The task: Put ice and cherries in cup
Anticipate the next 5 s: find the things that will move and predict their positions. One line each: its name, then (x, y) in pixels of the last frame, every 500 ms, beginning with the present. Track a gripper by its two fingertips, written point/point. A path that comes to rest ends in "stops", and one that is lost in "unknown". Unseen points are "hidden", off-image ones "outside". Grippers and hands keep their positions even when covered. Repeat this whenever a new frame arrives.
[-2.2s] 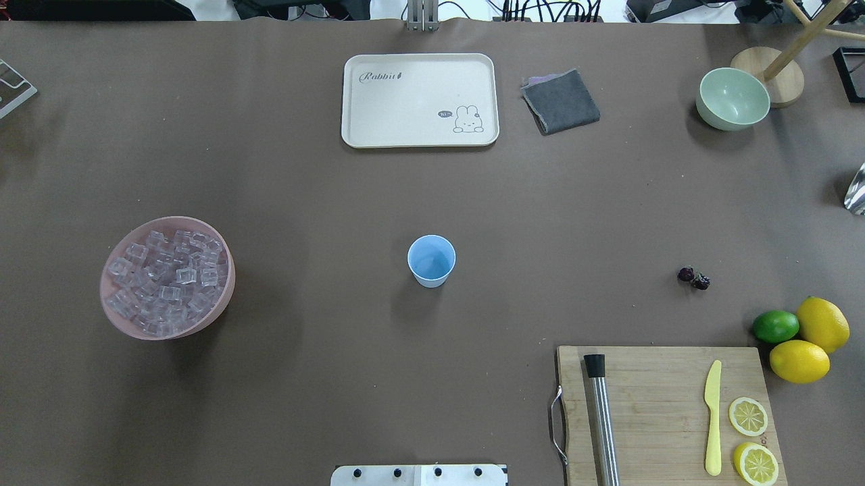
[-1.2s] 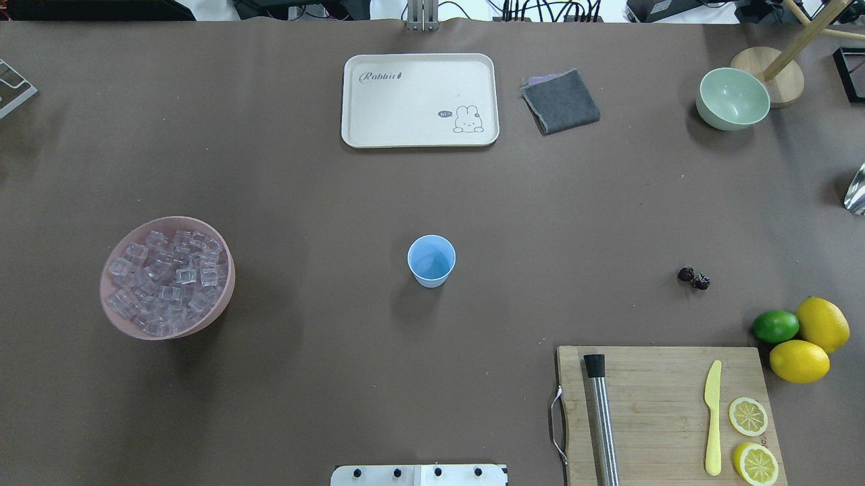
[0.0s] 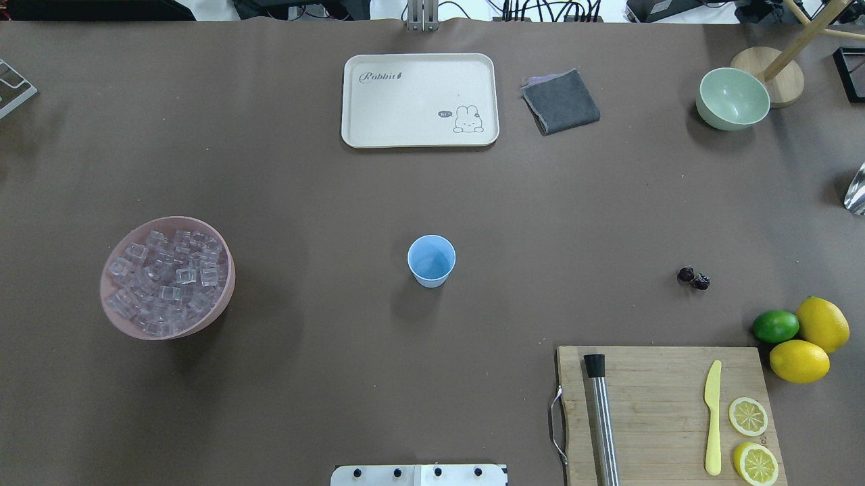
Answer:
robot's left gripper: outside outside outside outside outside/(20, 195) (58, 245)/(106, 206) (101, 268)/(143, 228) (96, 275)/(134, 234) (106, 279)/(140, 237) (110, 281)/(140, 242) (116, 281)/(137, 254)

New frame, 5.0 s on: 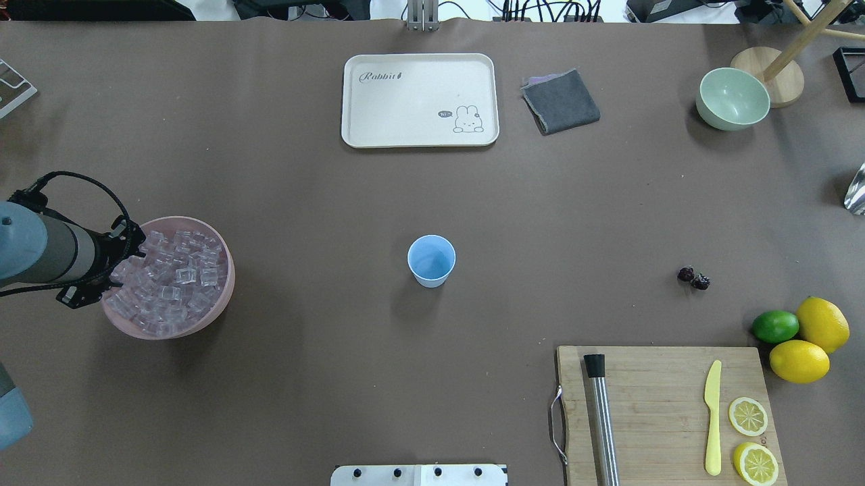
clear ice cube: (135, 258) (127, 263) (195, 253) (272, 241) (347, 231) (398, 236) (423, 248) (431, 264) stops
robot's left gripper: (115, 282)/(138, 253) (114, 275)/(129, 257) (115, 268)/(126, 254) (196, 238)/(207, 224) (342, 235)/(354, 223) (390, 238)/(403, 228) (413, 249)/(425, 239) (423, 263)/(438, 253) (392, 252)/(436, 226) (272, 256)/(322, 250) (167, 278)/(222, 287)
robot's right gripper: outside outside outside outside outside outside (854, 243)/outside (850, 244)/outside (822, 238)/(857, 219) (784, 242)/(818, 224) (760, 240)/(794, 223)

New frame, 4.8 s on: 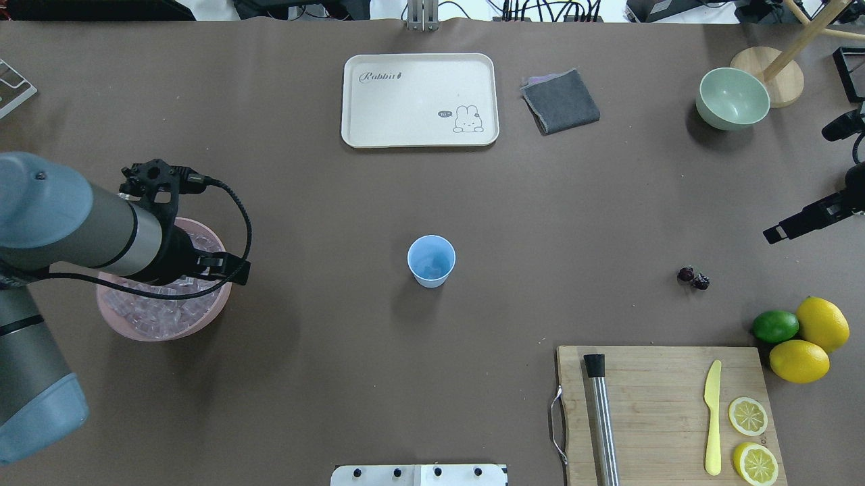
clear ice cube: (165, 294) (165, 294) hidden (165, 294) (165, 294) (168, 294) (168, 293) (168, 292) (218, 272) (321, 250) (402, 251)
robot's left gripper: (192, 272)/(247, 277) (146, 284)/(197, 299) (142, 292)/(183, 304) (151, 291)/(175, 297) (150, 286)/(175, 292) (152, 286)/(178, 292) (153, 290)/(174, 295) (159, 294)/(174, 297) (191, 271)/(206, 272) (312, 250)/(327, 248) (400, 250)/(415, 247)

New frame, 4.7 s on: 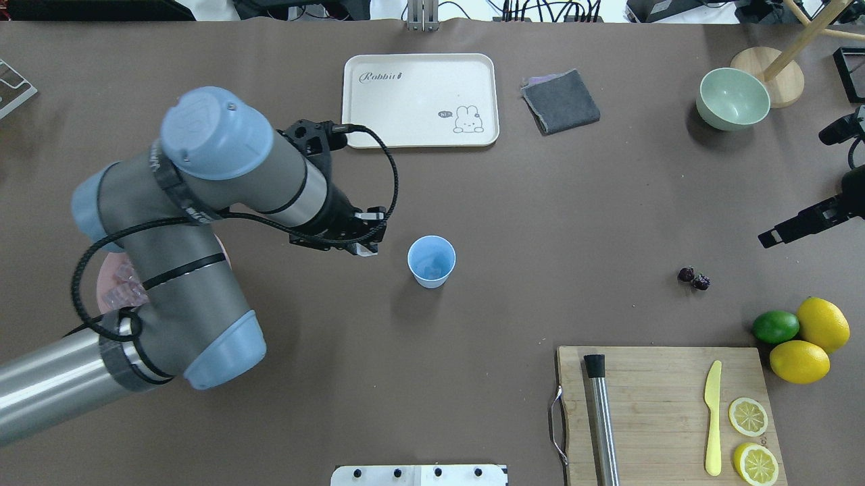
clear ice cube: (366, 250) (426, 252) (430, 257) stops
robot's left gripper: (356, 249)/(372, 247) (419, 247)/(435, 244) (407, 244)/(449, 237) (309, 250)/(351, 246) (222, 264)/(266, 260) (171, 278)/(224, 272) (148, 281)/(197, 273) (157, 282)/(192, 274) (165, 284)/(194, 278) (171, 284)/(193, 279) (178, 278)/(192, 275)

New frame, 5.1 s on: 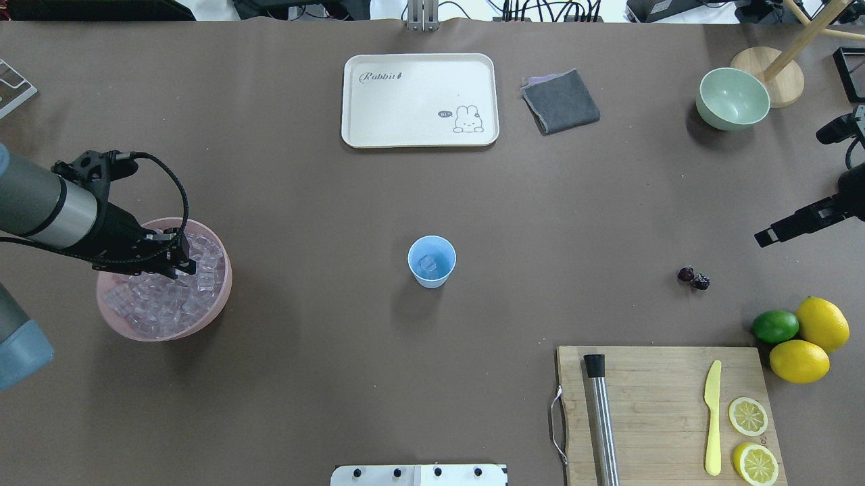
clear ice cube: (181, 271) (295, 250) (387, 238) (427, 245) (433, 255) (437, 262) stops
pair of dark cherries: (693, 278) (693, 278) (693, 278) (693, 278) (693, 278) (693, 278) (693, 278) (690, 276) (655, 258) (609, 241) (499, 240)
robot's left gripper: (181, 272)/(195, 268) (285, 234)/(300, 228) (391, 241)/(406, 235) (421, 244)/(435, 238) (421, 253)/(447, 243) (410, 255)/(459, 236) (395, 248)/(446, 229) (307, 231)/(359, 215) (178, 194)/(229, 182) outside/(47, 199) outside
robot's right gripper: (753, 243)/(788, 228) (725, 235)/(762, 223) (698, 245)/(739, 233) (688, 258)/(729, 245) (685, 261)/(725, 249) (681, 272)/(718, 259) (682, 278)/(707, 269) (693, 277)/(696, 276) (684, 269)/(685, 269) (618, 235)/(619, 235) (495, 237)/(496, 237)

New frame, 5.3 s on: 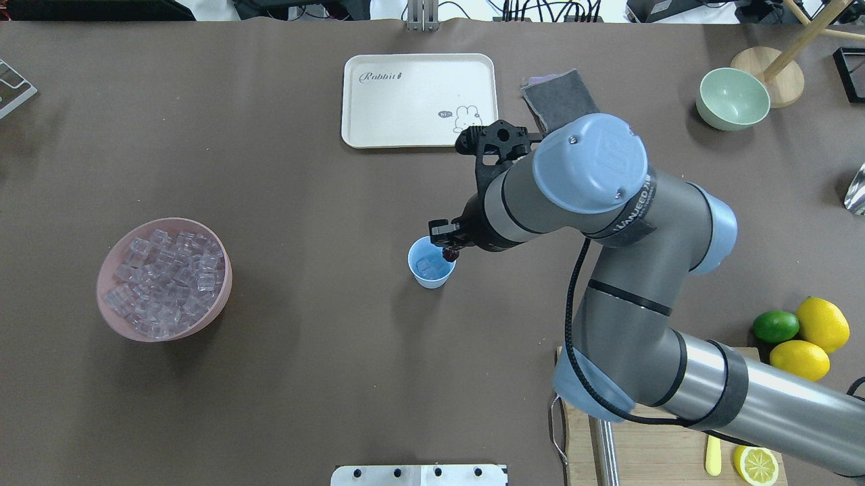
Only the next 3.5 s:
pair of dark cherries: (446, 247) (424, 246) (428, 255) (432, 263) stops
robot's right gripper: (449, 244)/(450, 244) (424, 242)/(425, 242) (414, 238)/(443, 236) (498, 220)/(549, 214) (692, 201)/(735, 187) outside outside outside

